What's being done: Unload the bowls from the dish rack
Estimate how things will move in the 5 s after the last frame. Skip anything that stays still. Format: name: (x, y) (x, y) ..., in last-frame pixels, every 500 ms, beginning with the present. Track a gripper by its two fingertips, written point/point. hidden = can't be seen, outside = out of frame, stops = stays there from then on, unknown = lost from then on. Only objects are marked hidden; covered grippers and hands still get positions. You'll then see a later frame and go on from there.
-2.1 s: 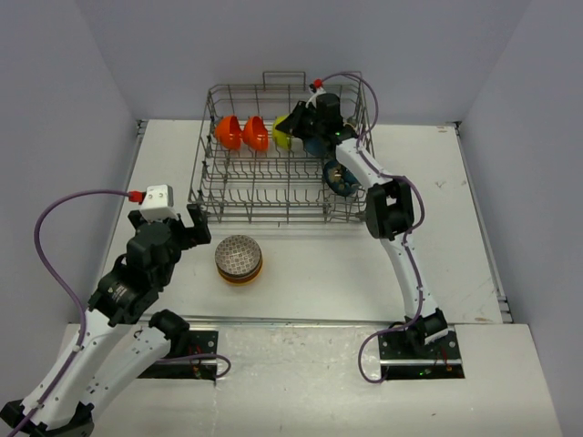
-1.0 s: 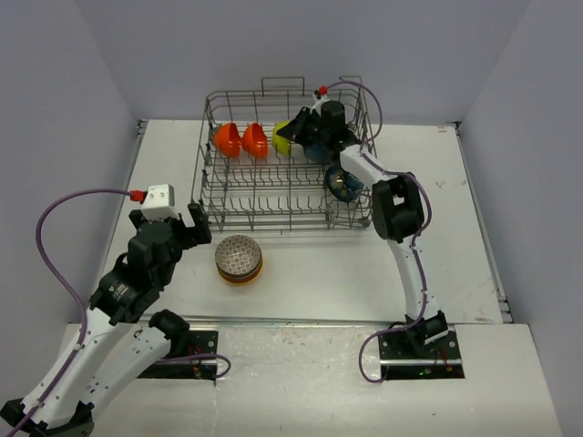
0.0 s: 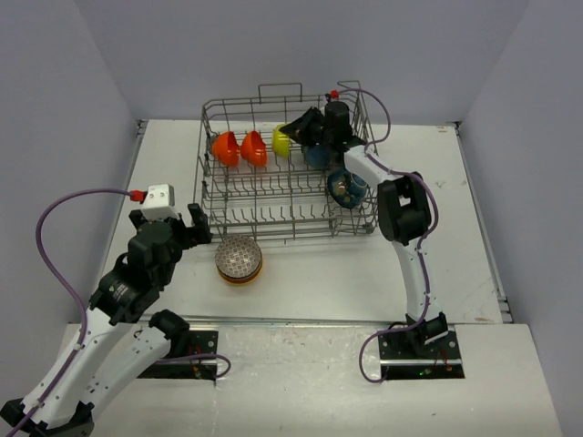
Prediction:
lime green bowl: (281, 140) (276, 120) (276, 152) (276, 153) (276, 153) (276, 153) (276, 153) (273, 152) (271, 152) (277, 150) (283, 140)
robot's right gripper: (280, 129)/(282, 130) (278, 106)/(278, 107) (277, 94)/(277, 94) (274, 118)/(287, 119) (279, 140)/(293, 136) (283, 144)/(290, 140) (283, 139)/(287, 137) (285, 141)/(285, 141) (285, 140)/(285, 140) (294, 139)/(294, 139) (298, 129)/(298, 129)

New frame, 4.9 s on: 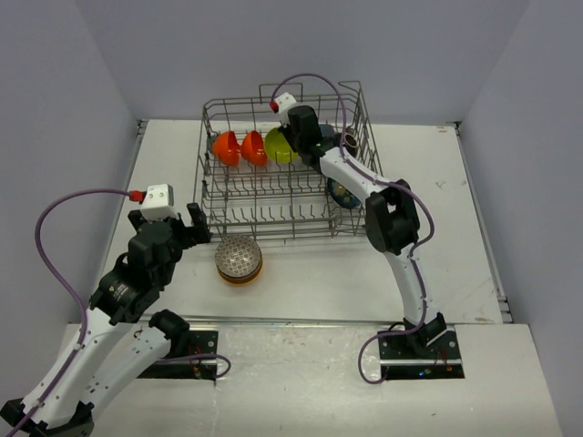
lime green bowl: (282, 146) (283, 117) (301, 205) (308, 262) (305, 265) (306, 264) (305, 269) (304, 283) (304, 289) stops
robot's right gripper: (298, 134)/(298, 134) (300, 107)/(300, 107) (320, 183)/(320, 183) (328, 261)/(328, 261) (322, 263)/(322, 263) (323, 260)/(323, 260) (322, 261)/(322, 261) (322, 278)/(322, 278) (319, 286)/(327, 285) (318, 259)/(332, 255) (284, 176)/(299, 173)

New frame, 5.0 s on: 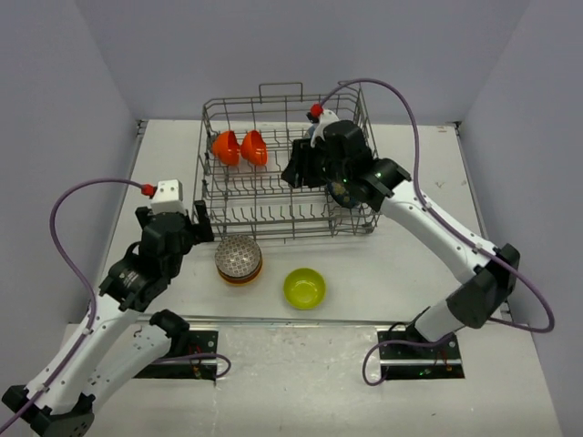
orange bowl: (254, 148) (254, 148) (254, 148) (254, 148) (254, 148) (254, 148) (254, 148) (252, 146) (250, 142) (267, 134) (283, 171)
robot's left gripper: (169, 220)/(206, 216) (204, 172)/(240, 173) (237, 133)/(263, 137) (242, 137)/(259, 143) (244, 140)/(255, 144) (245, 141)/(249, 143) (245, 140)/(246, 141) (245, 135)/(246, 136) (244, 129)/(244, 129) (241, 105)/(242, 105) (263, 165)/(264, 165)
robot's right gripper: (284, 175)/(299, 173) (326, 195)/(343, 192) (354, 236)/(370, 234) (354, 237)/(369, 234) (351, 238)/(373, 234) (349, 238)/(375, 233) (348, 237)/(374, 233) (347, 237)/(373, 232) (348, 236)/(374, 231) (347, 236)/(373, 231) (365, 227)/(395, 225)

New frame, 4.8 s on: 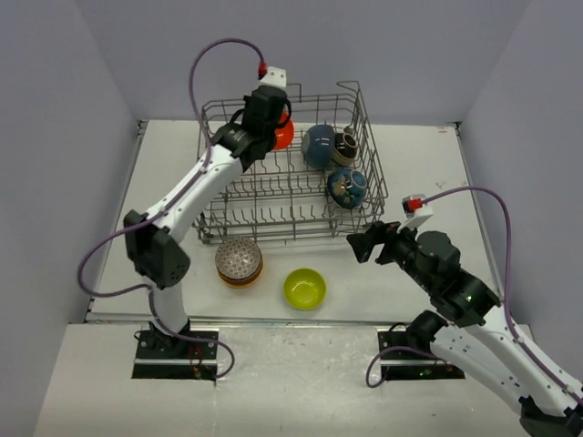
orange bowl: (276, 130) (290, 217) (301, 273) (304, 280) stops
robot's left gripper: (254, 119)/(255, 119) (285, 237)/(286, 237) (290, 261)/(290, 261) (290, 268)/(290, 268) (289, 267)/(294, 270) (289, 266)/(292, 268) (288, 270)/(288, 271) (273, 239)/(303, 250) (224, 155)/(259, 153) (212, 130)/(235, 133) (217, 141)/(231, 144)
robot's right gripper: (349, 235)/(376, 230) (380, 222)/(410, 224) (378, 222)/(409, 224) (376, 223)/(406, 224) (373, 224)/(403, 224) (373, 224)/(403, 224) (373, 224)/(403, 224) (372, 224)/(402, 223) (371, 225)/(401, 224) (368, 227)/(397, 225) (366, 229)/(395, 226)

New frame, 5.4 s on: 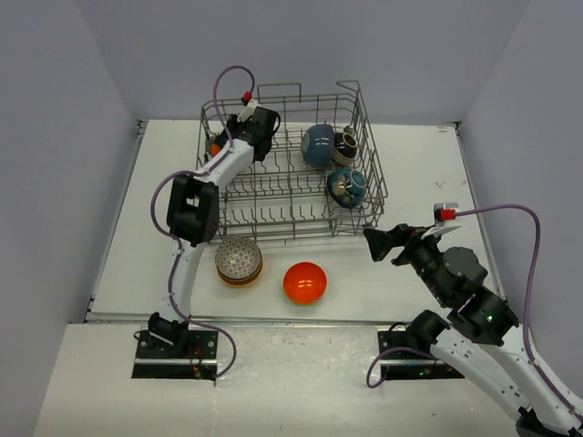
orange bowl: (224, 149) (223, 148) (223, 145) (223, 145) (221, 139) (219, 112) (269, 152) (300, 198) (309, 222) (315, 243) (312, 273)
robot's left gripper: (215, 142)/(220, 143) (215, 140)/(215, 141) (215, 137)/(216, 137) (216, 132)/(217, 133) (214, 124)/(214, 125) (209, 102)/(209, 102) (255, 121)/(256, 121) (288, 206)/(289, 206) (292, 208)/(295, 209) (251, 185)/(286, 193) (221, 188)/(259, 192)
robot's right gripper: (366, 229)/(395, 226) (364, 229)/(393, 225) (361, 228)/(391, 225) (361, 229)/(390, 225) (360, 229)/(390, 225) (361, 229)/(390, 225) (357, 224)/(384, 219) (323, 210)/(348, 206) (329, 213)/(329, 213) (333, 235)/(333, 234) (326, 267)/(327, 266)

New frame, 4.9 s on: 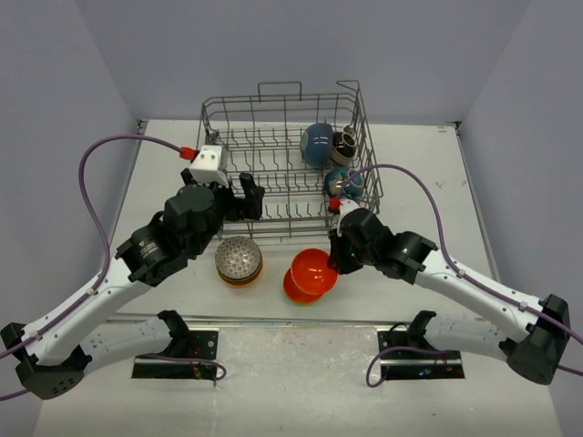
orange bowl: (314, 271) (308, 277) stops
robot's left gripper: (225, 184)/(262, 188) (218, 194)/(256, 198) (215, 196)/(252, 199) (215, 197)/(253, 201) (214, 197)/(252, 200) (196, 205)/(235, 205) (187, 224)/(225, 226) stops
robot's right gripper: (329, 263)/(330, 263) (323, 270)/(324, 269) (319, 270)/(325, 268) (322, 266)/(323, 266) (324, 268)/(324, 268) (337, 190)/(340, 189) (327, 132)/(339, 133) (318, 141)/(335, 143) (312, 143)/(326, 147) (309, 136)/(318, 139) (310, 136)/(314, 137)

